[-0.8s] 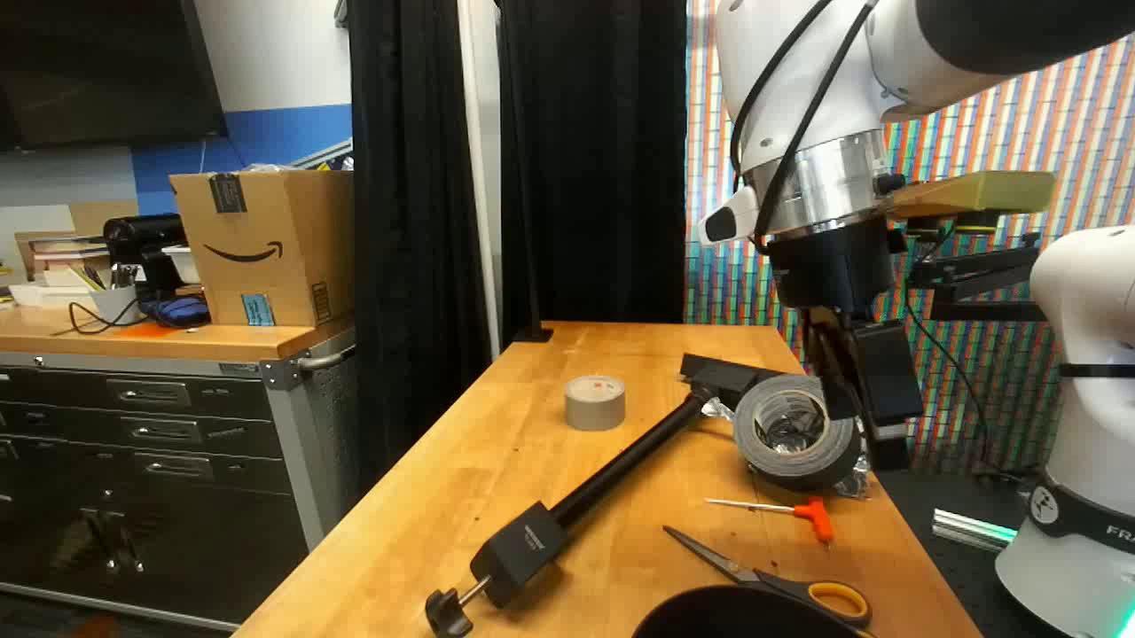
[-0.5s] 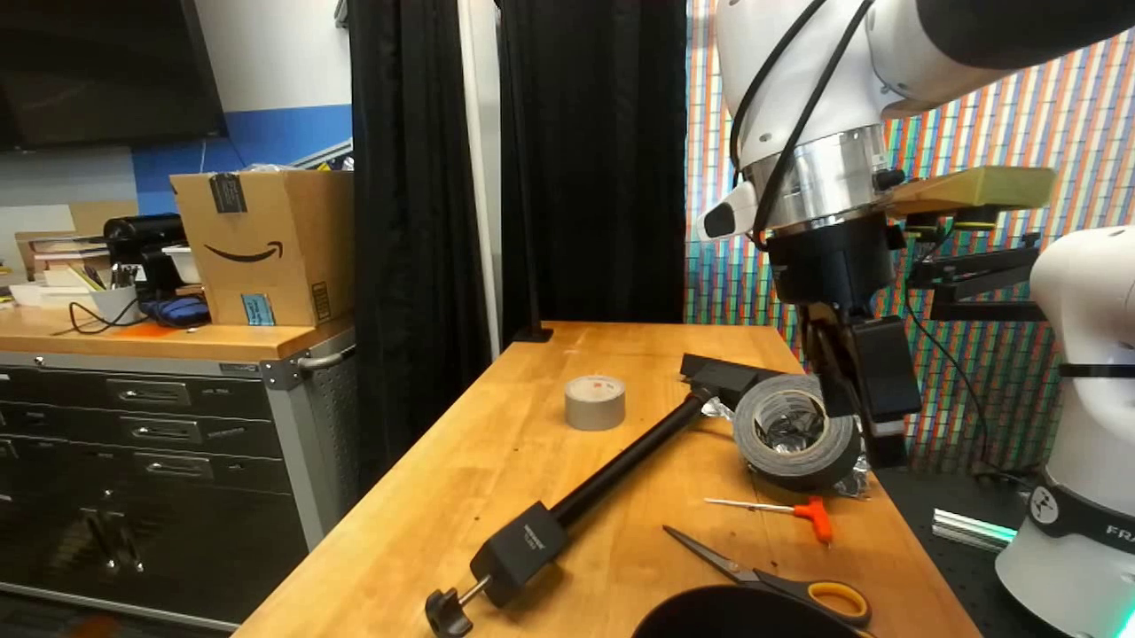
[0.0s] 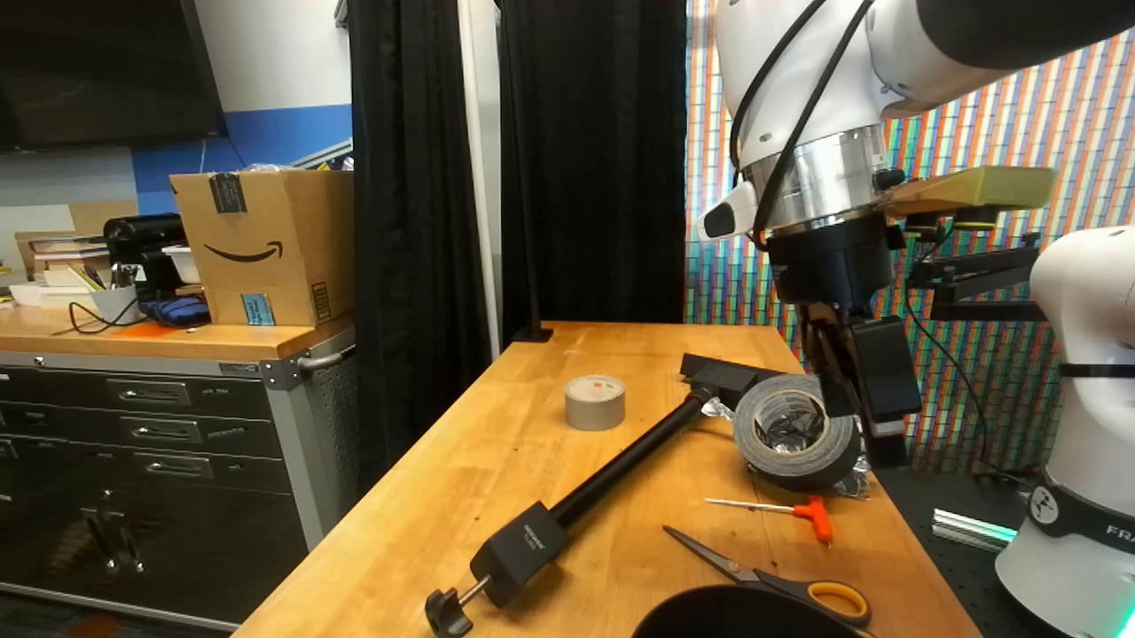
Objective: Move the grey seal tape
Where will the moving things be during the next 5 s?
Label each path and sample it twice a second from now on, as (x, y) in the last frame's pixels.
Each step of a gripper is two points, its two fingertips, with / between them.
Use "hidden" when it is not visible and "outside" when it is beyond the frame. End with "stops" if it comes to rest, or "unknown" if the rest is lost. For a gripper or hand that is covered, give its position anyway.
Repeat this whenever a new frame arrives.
gripper: (839, 414)/(884, 461) (839, 414)/(884, 461) (839, 414)/(884, 462) (799, 393)/(822, 432) (718, 360)/(721, 389) (648, 353)/(641, 375) (622, 340)/(613, 358) (619, 343)/(611, 360) (614, 347)/(607, 363) (601, 367)/(596, 385) (593, 383)/(594, 398)

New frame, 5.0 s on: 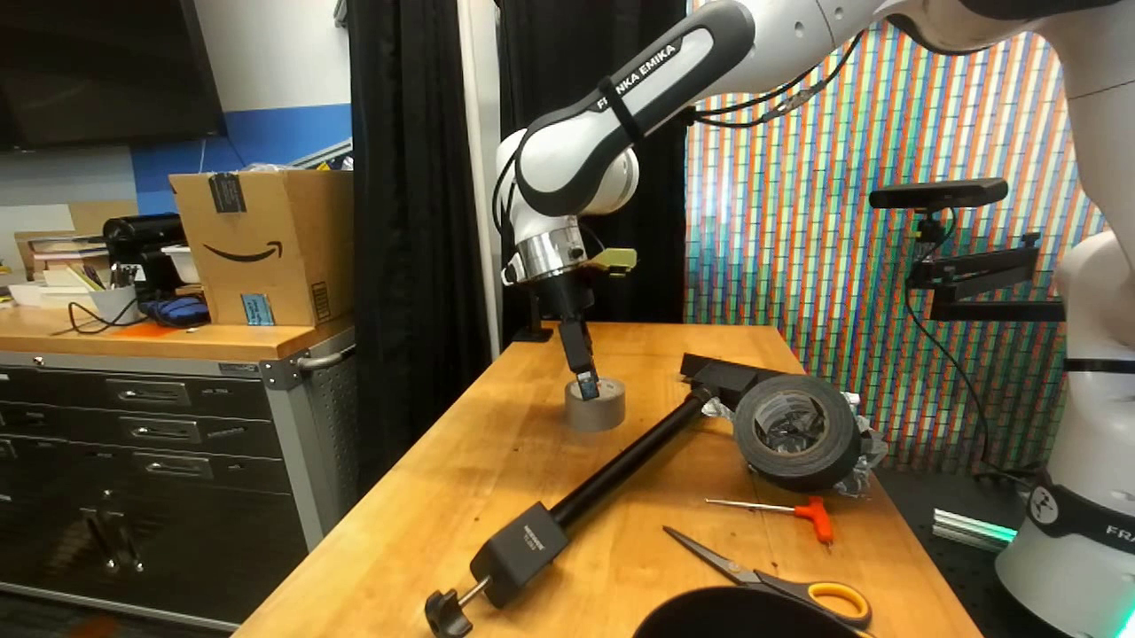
small grey tape roll: (594, 402) (594, 402) (596, 404) (600, 408) (594, 404) (572, 388) (572, 394) (599, 420) (639, 460) (671, 503) (702, 546)
black bowl: (752, 624) (752, 624) (752, 624) (752, 624) (752, 624) (752, 624) (752, 624) (752, 624) (748, 625) (737, 629) (727, 633)
gripper: (593, 383)/(594, 398) (596, 402)/(600, 415) (606, 415)/(610, 429) (609, 425)/(611, 432) (601, 425)/(601, 429) (574, 410)/(575, 417) (575, 422)/(578, 431) (604, 449)/(607, 459) (640, 499)/(642, 511) (676, 578)/(679, 594) (703, 582)/(706, 596)

